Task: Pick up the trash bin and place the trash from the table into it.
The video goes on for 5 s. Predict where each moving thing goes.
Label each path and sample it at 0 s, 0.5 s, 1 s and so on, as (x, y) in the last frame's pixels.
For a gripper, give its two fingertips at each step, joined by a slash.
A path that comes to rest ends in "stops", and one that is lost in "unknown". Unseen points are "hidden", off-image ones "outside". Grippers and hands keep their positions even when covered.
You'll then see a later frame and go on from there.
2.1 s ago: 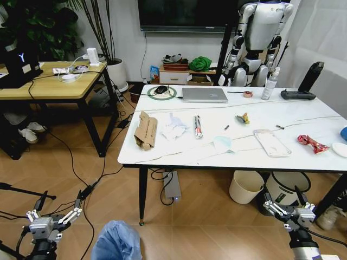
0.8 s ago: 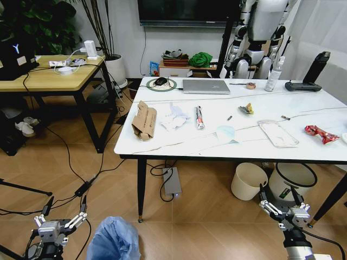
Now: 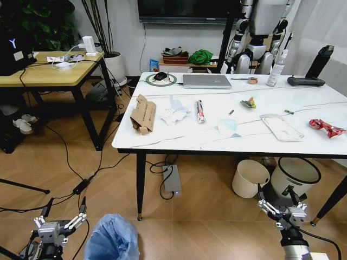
trash bin with blue liner: (112, 243) (111, 242) (110, 241) (108, 239) (107, 238) (106, 237) (104, 236) (103, 235) stops
silver and red tube-shaped wrapper: (201, 112) (201, 108) (202, 104) (202, 99) (203, 95) (204, 90) (205, 86) (205, 81) (206, 76) stops
folded brown cardboard: (143, 115) (143, 111) (142, 107) (141, 102) (140, 97) (140, 93) (139, 87) (138, 82) (137, 77) stops
crumpled white paper: (175, 112) (175, 108) (175, 105) (175, 99) (175, 95) (175, 90) (176, 85) (176, 80) (176, 75) stops
robot's left gripper: (53, 200)/(83, 198) (53, 200)/(82, 198) (53, 202)/(82, 200) (54, 206)/(83, 203) (54, 208)/(83, 204) (56, 216)/(82, 212) (53, 235)/(78, 228) (55, 237)/(80, 230) (60, 236)/(83, 229) (65, 237)/(84, 231) (75, 237)/(81, 235)
robot's right gripper: (287, 188)/(261, 187) (285, 188)/(259, 187) (283, 193)/(257, 190) (283, 194)/(258, 190) (285, 194)/(259, 191) (284, 196)/(259, 192) (282, 198)/(256, 194) stops

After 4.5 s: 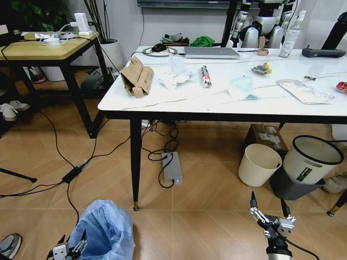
trash bin with blue liner: (102, 233) (103, 233) (104, 234) (112, 234) (130, 224) (138, 223) (139, 222) (144, 223) (144, 225) (139, 228) (141, 228)
silver and red tube-shaped wrapper: (206, 76) (206, 77) (206, 77) (206, 77) (205, 80) (204, 86) (204, 90) (203, 95) (202, 100) (201, 103) (201, 108)
folded brown cardboard: (137, 77) (137, 78) (137, 78) (137, 78) (138, 81) (139, 87) (140, 92) (140, 97) (141, 102) (142, 106) (142, 111)
crumpled white paper: (176, 75) (176, 76) (176, 76) (176, 76) (176, 79) (176, 84) (175, 90) (175, 95) (175, 99) (175, 104) (175, 108)
robot's left gripper: (65, 237)/(84, 231) (75, 237)/(81, 235) (79, 237)/(79, 237) (86, 223)/(86, 223) (107, 215)/(107, 215) (107, 212)/(107, 212) (110, 210)/(110, 210) (112, 210)/(112, 210) (114, 217)/(114, 217) (108, 220)/(108, 220) (110, 218)/(110, 218)

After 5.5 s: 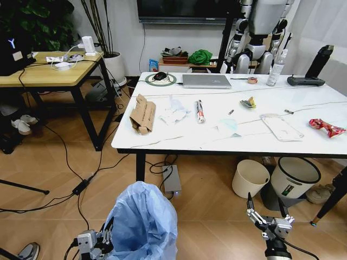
trash bin with blue liner: (142, 228) (143, 229) (144, 228) (143, 227) (143, 227) (144, 226) (146, 224) (145, 225) (143, 225) (138, 225) (130, 225)
silver and red tube-shaped wrapper: (200, 111) (200, 115) (199, 119) (198, 122) (198, 125) (197, 128) stops
folded brown cardboard: (143, 115) (143, 119) (144, 122) (144, 126) (145, 130) (145, 132) stops
crumpled white paper: (175, 112) (175, 116) (174, 120) (174, 123) (174, 126) (174, 129) stops
robot's left gripper: (111, 219)/(111, 219) (112, 220)/(112, 220) (113, 219)/(113, 219) (113, 219)/(113, 219) (113, 219)/(113, 219) (113, 217)/(114, 217) (116, 214)/(116, 214) (115, 215)/(115, 215) (115, 214)/(115, 214) (108, 211)/(108, 211) (99, 215)/(99, 215)
robot's right gripper: (277, 199)/(251, 196) (277, 199)/(251, 196) (277, 200)/(251, 196) (277, 200)/(251, 196) (277, 200)/(251, 196) (276, 200)/(250, 196) (276, 200)/(250, 196) (274, 198)/(249, 194) (273, 198)/(247, 195) (273, 182)/(249, 179) (251, 151)/(231, 150)

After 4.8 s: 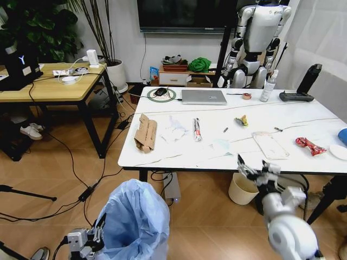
trash bin with blue liner: (133, 226) (126, 223) (124, 223) (122, 223) (122, 222) (124, 222) (133, 223) (132, 222) (130, 220) stops
silver and red tube-shaped wrapper: (197, 130) (197, 130) (197, 130) (197, 130) (197, 130) (197, 126) (195, 113) (163, 143) (131, 172) (115, 197) (118, 219)
robot's left gripper: (103, 215)/(103, 215) (95, 214)/(95, 214) (88, 217)/(88, 217) (90, 217)/(90, 217) (90, 216)/(90, 215) (91, 214)/(91, 214) (102, 216)/(102, 216) (100, 216)/(100, 216) (96, 213)/(96, 213) stops
robot's right gripper: (260, 160)/(239, 156) (233, 134)/(214, 136) (211, 133)/(193, 135) (209, 133)/(193, 134) (204, 136)/(194, 137) (202, 136)/(201, 136) (201, 126)/(201, 126) (159, 153)/(158, 153) (132, 194)/(132, 194) (134, 201)/(130, 206) (151, 165)/(136, 178)

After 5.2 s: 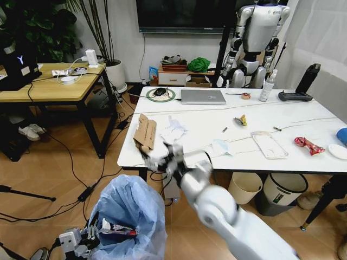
trash bin with blue liner: (127, 222) (124, 219) (124, 218) (124, 218) (124, 218) (122, 217) (113, 215) (107, 214) (110, 216) (107, 214) (108, 214)
silver and red tube-shaped wrapper: (118, 229) (115, 227) (114, 226) (115, 226) (115, 226) (113, 225) (105, 221) (98, 219) (101, 222) (99, 220) (99, 219)
folded brown cardboard: (146, 134) (146, 134) (146, 134) (146, 133) (146, 129) (141, 131) (117, 156) (96, 176) (89, 179) (79, 191) (90, 198)
robot's left gripper: (96, 214)/(96, 214) (92, 212)/(92, 212) (91, 212)/(91, 212) (91, 212)/(91, 212) (91, 212)/(91, 212) (91, 211)/(91, 211) (84, 211)/(85, 210) (71, 205)/(71, 205) (76, 208)/(76, 208) (75, 207)/(75, 207) (74, 205)/(74, 205)
robot's right gripper: (163, 143)/(143, 150) (153, 133)/(133, 140) (146, 136)/(127, 143) (146, 136)/(135, 141) (143, 139)/(143, 140) (149, 125)/(149, 125) (110, 162)/(110, 162) (123, 192)/(123, 192) (117, 189)/(117, 189) (104, 202)/(104, 202) (113, 202)/(112, 204)

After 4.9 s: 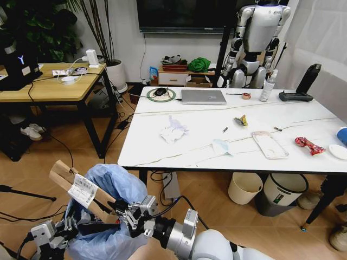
trash bin with blue liner: (107, 214) (111, 213) (121, 216) (120, 215) (119, 215) (118, 214) (119, 214) (119, 214) (118, 214) (119, 213) (121, 213)
silver and red tube-shaped wrapper: (98, 219) (101, 219) (113, 222) (111, 221) (111, 221) (110, 220) (110, 219) (109, 219) (108, 219) hidden hidden
folded brown cardboard: (85, 192) (112, 222) (119, 222) (116, 221) stops
crumpled white paper: (174, 131) (174, 131) (174, 131) (174, 131) (173, 131) (171, 132) (170, 129) (135, 139) (97, 182) (105, 200) (111, 212)
robot's left gripper: (74, 206)/(74, 205) (75, 205)/(75, 205) (87, 207)/(87, 207) (85, 207)/(85, 207) (85, 207)/(85, 207) (83, 206)/(83, 206) (84, 205)/(84, 205) (83, 206)/(84, 206) (82, 205)/(83, 205) (84, 205)/(84, 205) (85, 205)/(86, 205)
robot's right gripper: (112, 203)/(112, 203) (126, 180)/(115, 190) (179, 138)/(159, 143) (181, 124)/(164, 130) (187, 122)/(174, 127) (184, 127)/(177, 129) (181, 127)/(181, 127) (157, 124)/(157, 124) (107, 189)/(107, 189) (120, 193)/(120, 193) (135, 180)/(128, 189)

